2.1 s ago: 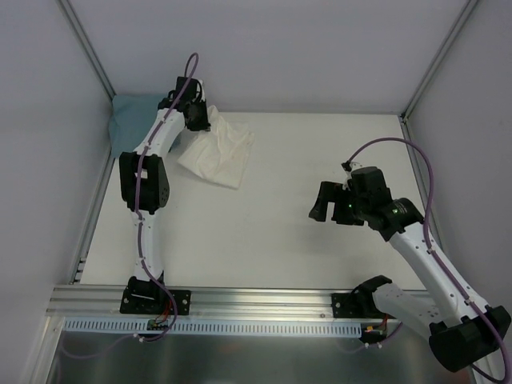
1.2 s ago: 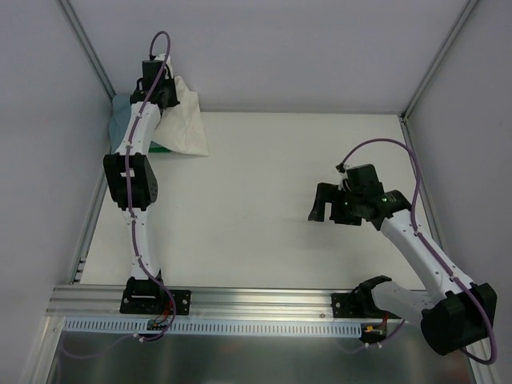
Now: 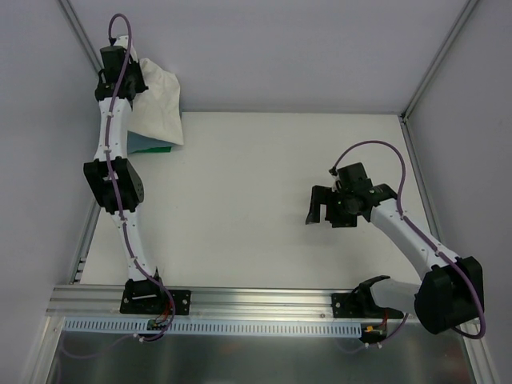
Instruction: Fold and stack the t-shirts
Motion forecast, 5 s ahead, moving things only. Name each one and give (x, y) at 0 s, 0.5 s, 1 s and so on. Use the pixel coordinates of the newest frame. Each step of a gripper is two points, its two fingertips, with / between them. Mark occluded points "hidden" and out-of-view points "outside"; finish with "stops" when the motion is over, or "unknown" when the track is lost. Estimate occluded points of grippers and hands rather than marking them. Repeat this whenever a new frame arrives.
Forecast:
white t-shirt: (154, 106) (146, 108) (141, 114) (138, 116) (137, 117) (137, 117) (137, 117) (137, 117) (137, 117) (142, 117) (144, 117)
robot's left gripper: (139, 82)/(141, 82) (125, 84)/(127, 84) (132, 101)/(134, 101) (127, 87)/(154, 88) (153, 77)/(181, 79) (155, 124)/(181, 127) (156, 130)/(175, 133) (162, 135)/(163, 135) (164, 133)/(164, 133) (173, 129)/(174, 129) (166, 127)/(190, 134)

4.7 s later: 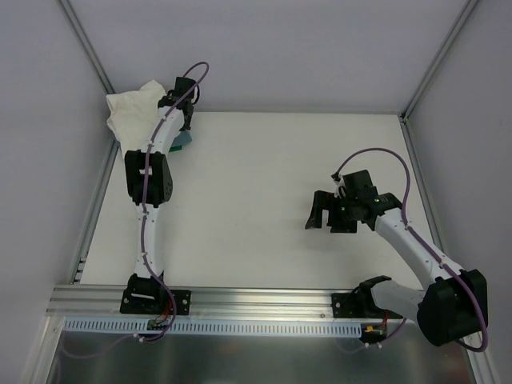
robot's left gripper: (176, 129)/(177, 129) (169, 131)/(194, 136) (179, 143)/(206, 140) (156, 176)/(179, 165) (144, 172)/(167, 159) (137, 171)/(159, 160) (127, 166)/(150, 157) (122, 161)/(145, 153) (162, 125)/(191, 122) (182, 183)/(208, 185) (183, 192)/(208, 195)
robot's right gripper: (307, 226)/(331, 230) (307, 228)/(330, 232) (308, 229)/(332, 232) (317, 236)/(341, 239) (319, 238)/(344, 241) (317, 236)/(342, 240) (315, 234)/(340, 238) (313, 233)/(337, 237) (316, 229)/(341, 233) (334, 229)/(362, 232) (340, 228)/(368, 231)

